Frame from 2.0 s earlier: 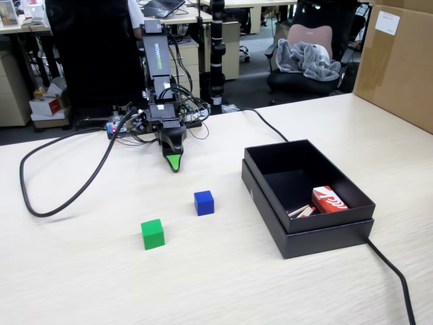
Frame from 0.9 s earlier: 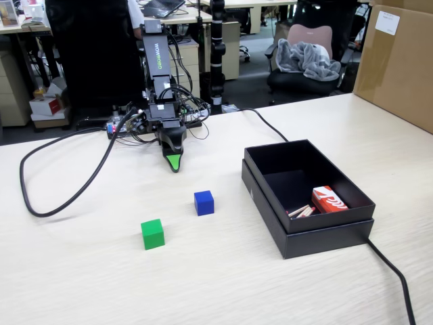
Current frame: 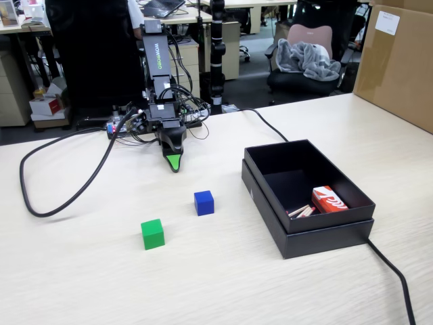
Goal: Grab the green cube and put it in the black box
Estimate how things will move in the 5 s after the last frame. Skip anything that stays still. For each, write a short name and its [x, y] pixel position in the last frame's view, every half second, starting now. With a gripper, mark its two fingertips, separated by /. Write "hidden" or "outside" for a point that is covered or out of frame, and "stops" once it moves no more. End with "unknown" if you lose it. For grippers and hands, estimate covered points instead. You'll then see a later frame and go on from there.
green cube: [153, 234] [153, 234] [153, 234] [153, 234] [153, 234] [153, 234] [152, 227] [151, 223] [160, 174] [191, 147] [223, 138]
black robot gripper: [175, 171]/[175, 154] [173, 167]/[173, 151] [162, 157]/[162, 148] [151, 181]/[157, 184] [146, 213]/[155, 220] [148, 228]/[154, 239] [148, 229]/[149, 242] [148, 225]/[149, 237] [154, 183]/[158, 186] [184, 157]/[195, 158] [217, 149]/[232, 148]

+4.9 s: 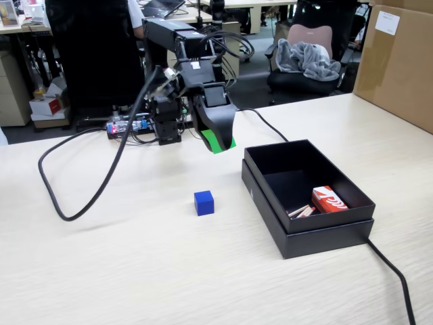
green cube: [219, 139] [236, 137] [247, 142] [257, 150] [275, 163] [282, 174] [288, 183] [292, 186] stops
black robot gripper: [212, 150]/[227, 148] [229, 148]/[246, 146] [241, 153]/[258, 150] [251, 159]/[268, 157] [269, 169]/[285, 168] [277, 179]/[292, 178] [278, 177]/[303, 171] [249, 147]/[270, 124] [198, 142]/[205, 120] [175, 162]/[175, 146] [173, 170]/[173, 153]

